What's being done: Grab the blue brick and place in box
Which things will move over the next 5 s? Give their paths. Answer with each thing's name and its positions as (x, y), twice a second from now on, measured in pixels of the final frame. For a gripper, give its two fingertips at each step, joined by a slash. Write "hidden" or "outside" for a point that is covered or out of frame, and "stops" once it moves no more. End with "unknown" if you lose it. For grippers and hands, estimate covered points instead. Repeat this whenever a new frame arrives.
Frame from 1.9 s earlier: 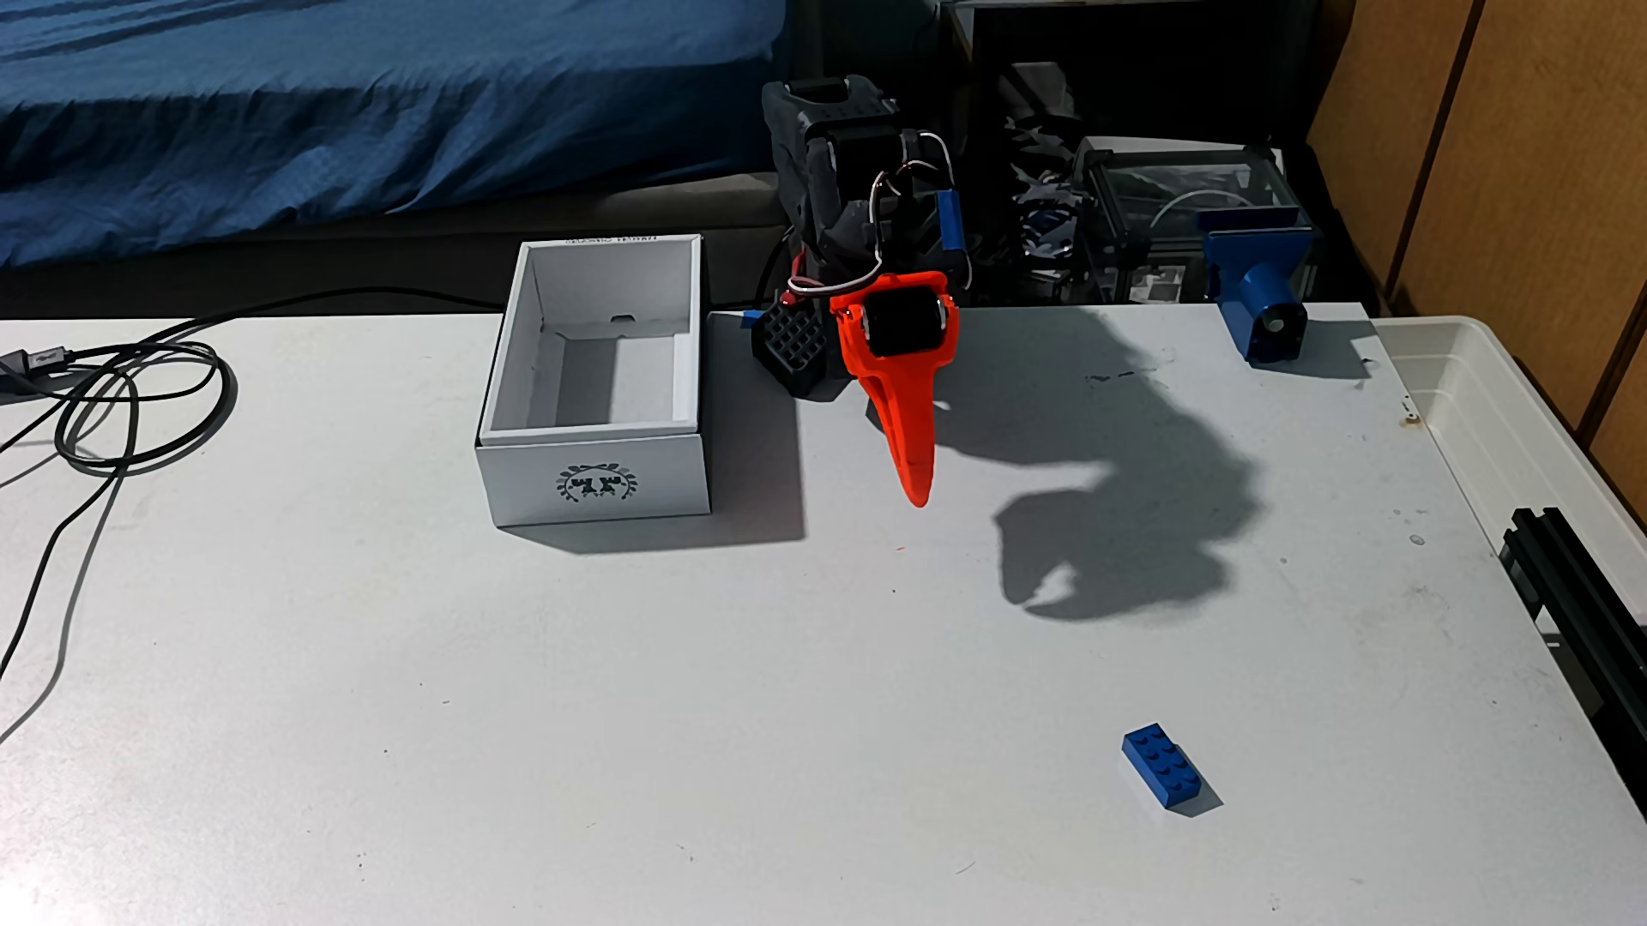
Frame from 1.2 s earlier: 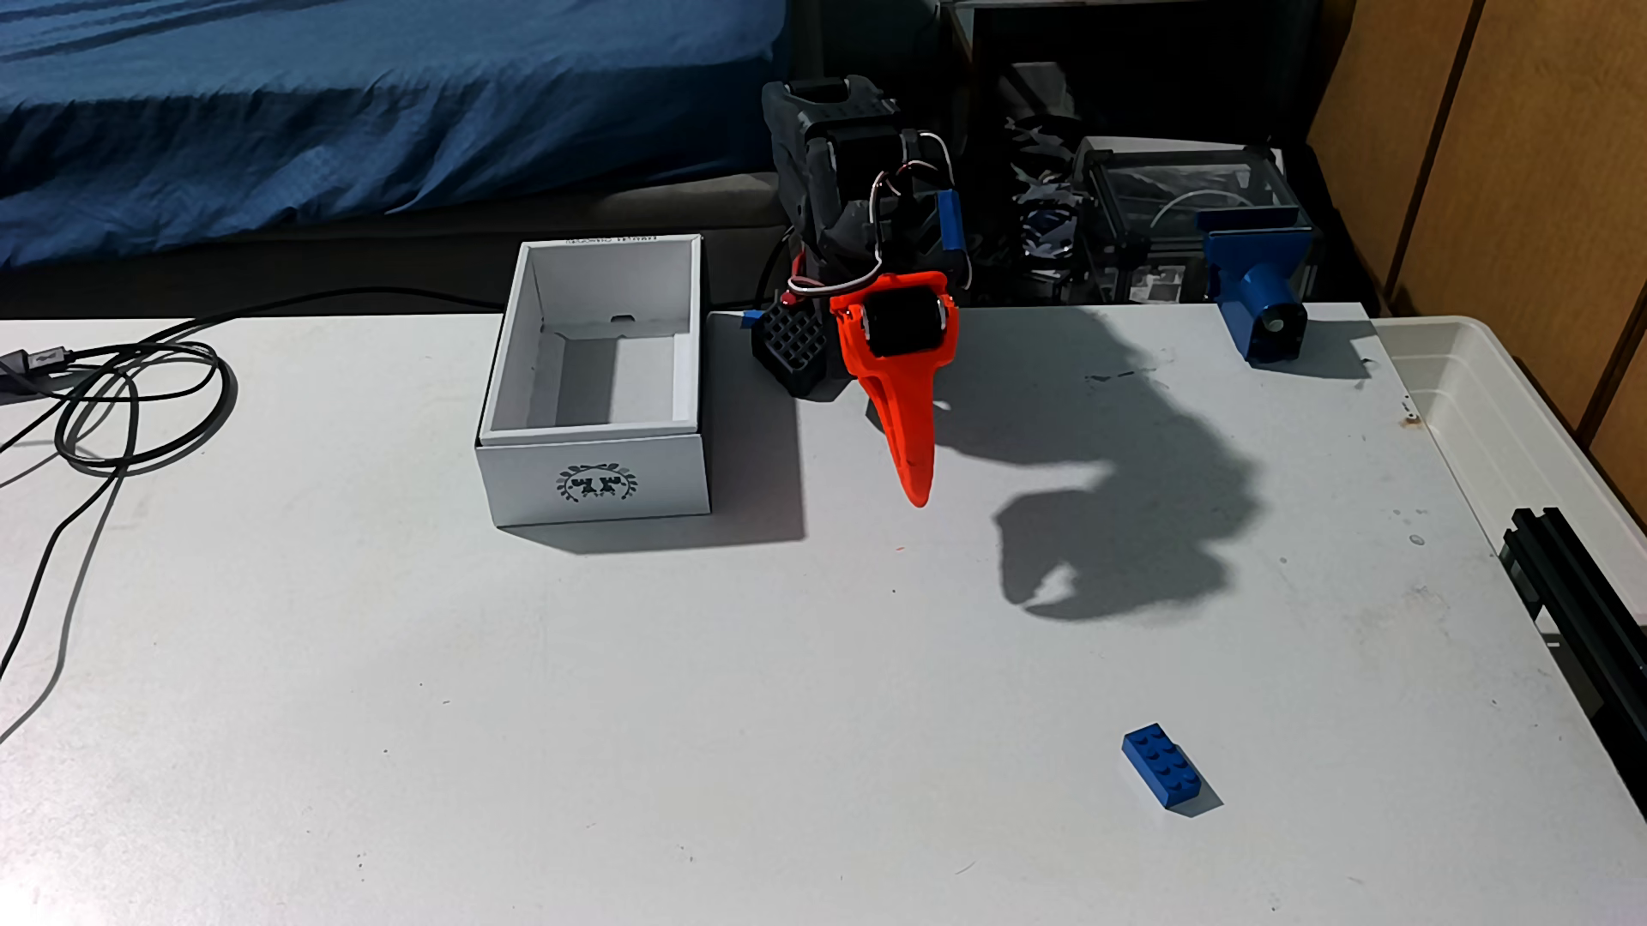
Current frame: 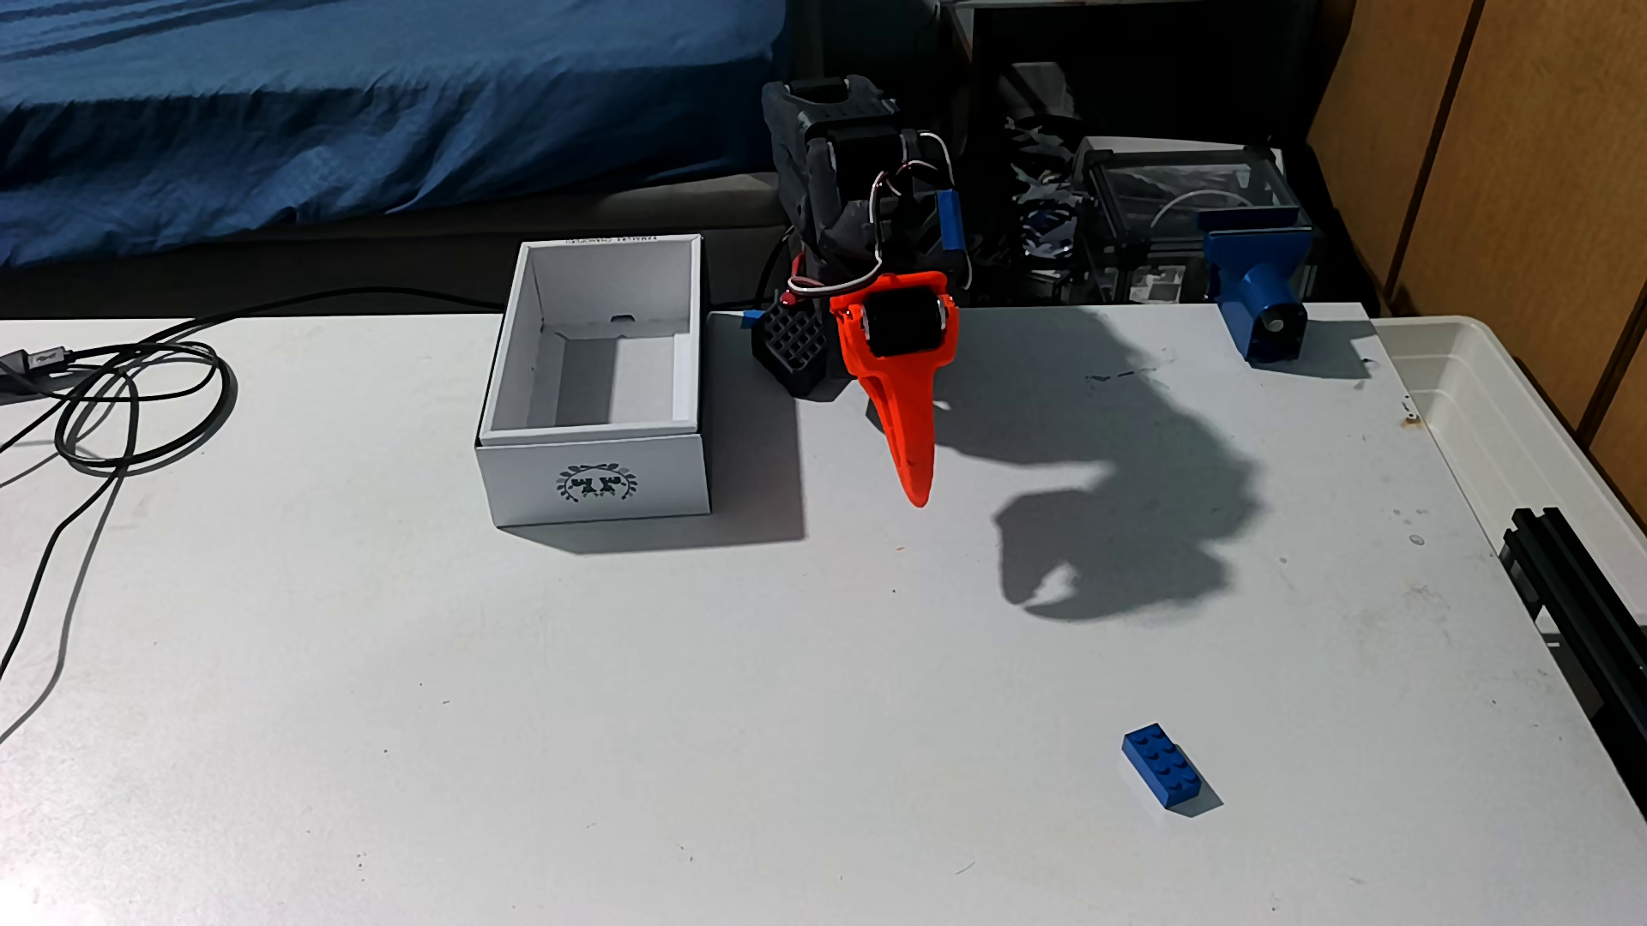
gripper: (923, 507)/(924, 507) (923, 507)/(924, 507) (895, 500)/(895, 500) (889, 453)/(889, 453) (893, 401)/(893, 401) (824, 385)/(824, 385) (899, 571)/(899, 571) (1091, 587)/(1091, 587) (1124, 678)/(1091, 703) (1184, 670)/(1126, 710) (1212, 672)/(1139, 708)

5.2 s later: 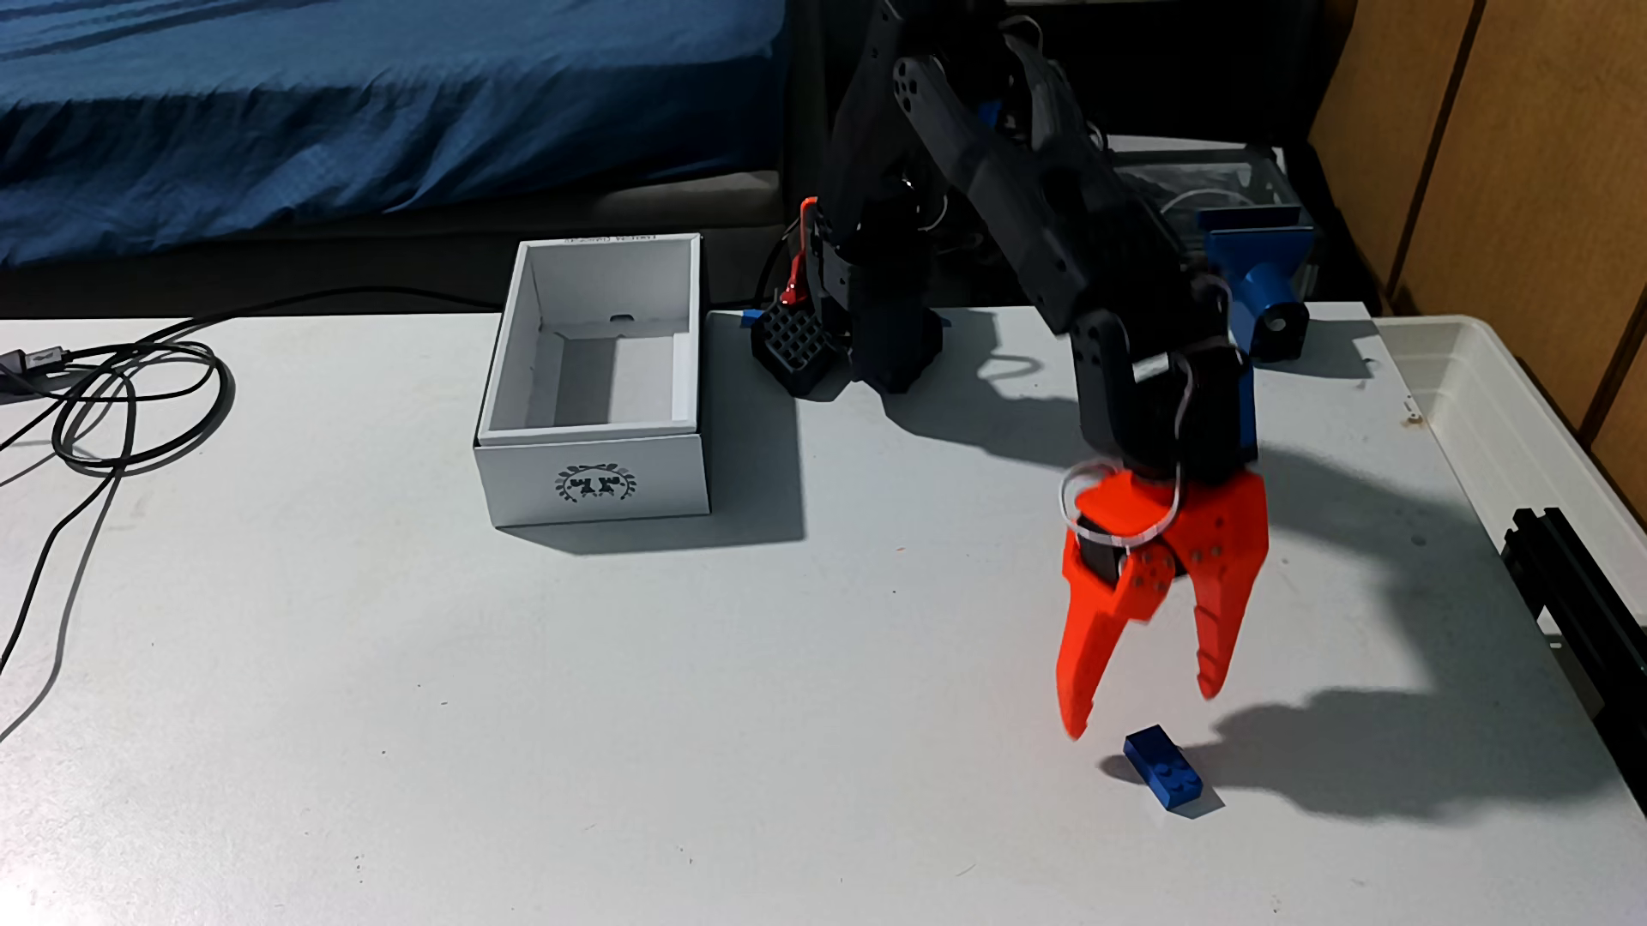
blue brick: (1161, 767) (1161, 767) (1163, 767) (1166, 767) (1009, 653) (851, 539) (714, 437) (654, 382) (594, 328) (564, 294) (579, 291)
gripper: (1205, 703)/(1125, 739) (1180, 758)/(1092, 793) (1177, 764)/(1121, 785) (1177, 761)/(1162, 767) (1078, 680)/(1060, 684) (810, 435)/(791, 434) (729, 446)/(713, 443) (617, 395)/(601, 394) (549, 304)/(534, 302) (595, 305)/(580, 304) (595, 296)/(580, 294)

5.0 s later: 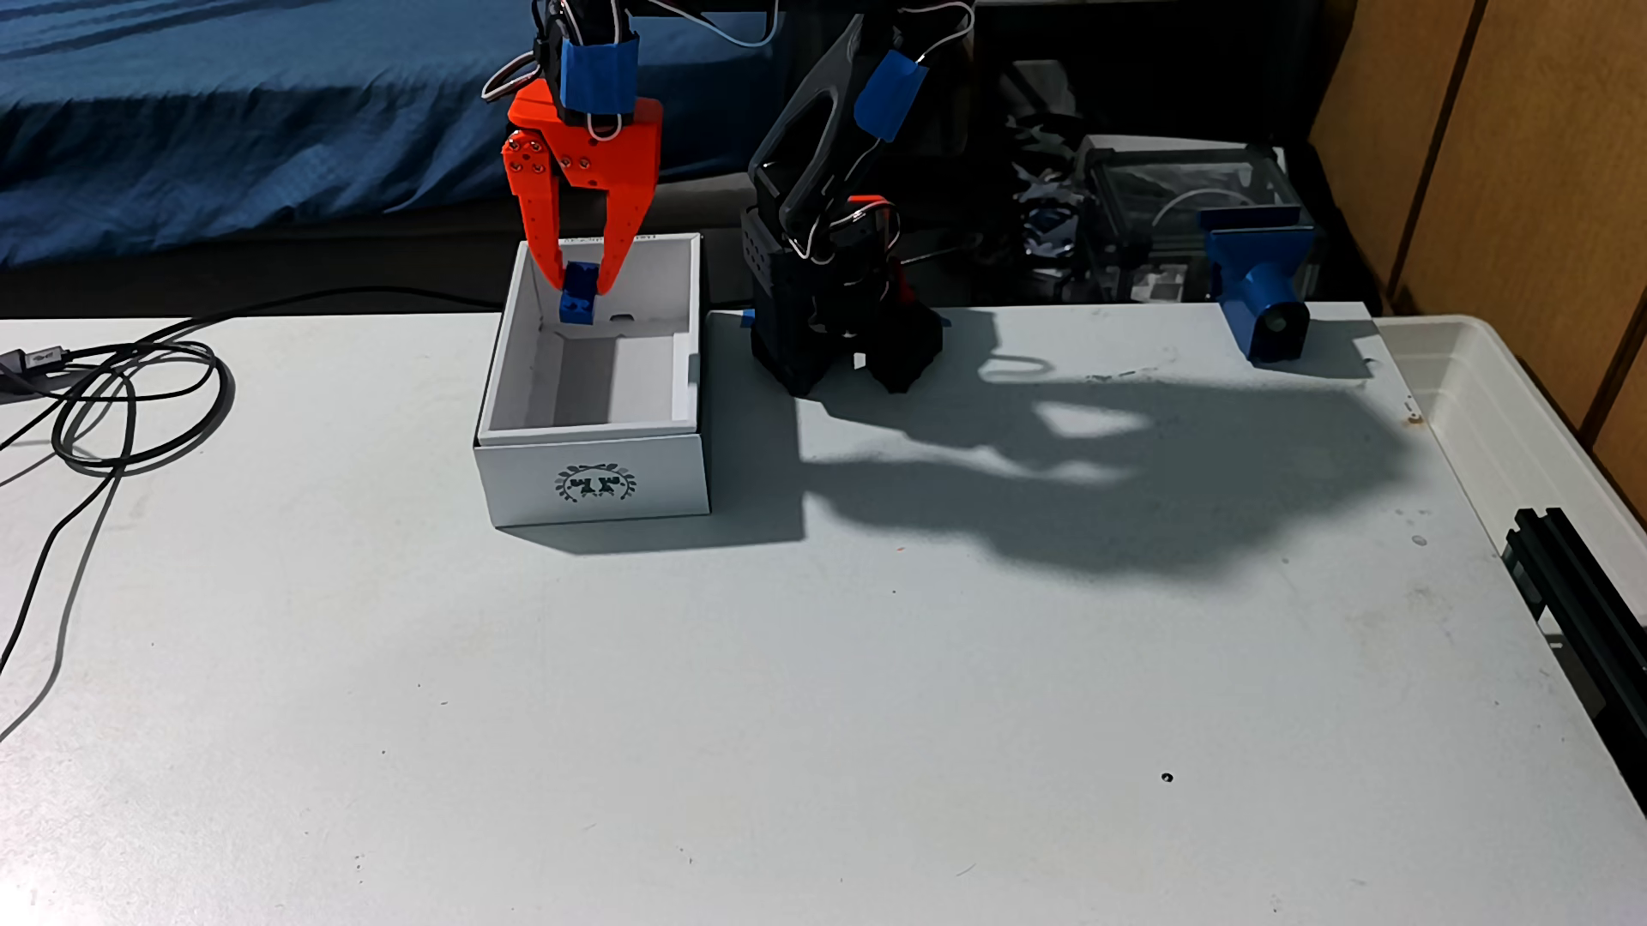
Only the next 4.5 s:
blue brick: (579, 291) (540, 301) (620, 382) (636, 399) stops
gripper: (595, 296)/(580, 294) (558, 298)/(537, 294) (541, 301)/(502, 292) (620, 407)/(583, 407) (778, 440)/(760, 439) (881, 435)/(877, 424) (867, 446)/(870, 421) (851, 506)/(856, 494) (840, 509)/(840, 508) (833, 509)/(833, 509)

